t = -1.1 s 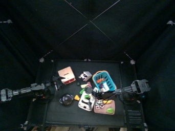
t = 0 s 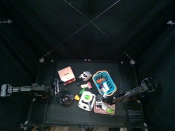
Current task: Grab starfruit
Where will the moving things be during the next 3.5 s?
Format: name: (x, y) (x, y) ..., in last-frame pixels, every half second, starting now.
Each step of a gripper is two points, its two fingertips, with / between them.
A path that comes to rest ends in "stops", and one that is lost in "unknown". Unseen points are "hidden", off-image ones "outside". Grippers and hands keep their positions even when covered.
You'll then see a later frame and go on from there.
robot's right gripper: (96, 106)/(97, 100) (100, 107)/(102, 101) (102, 106)/(105, 101) (104, 106)/(109, 102) (107, 110)/(112, 106) (108, 113)/(112, 108) stops

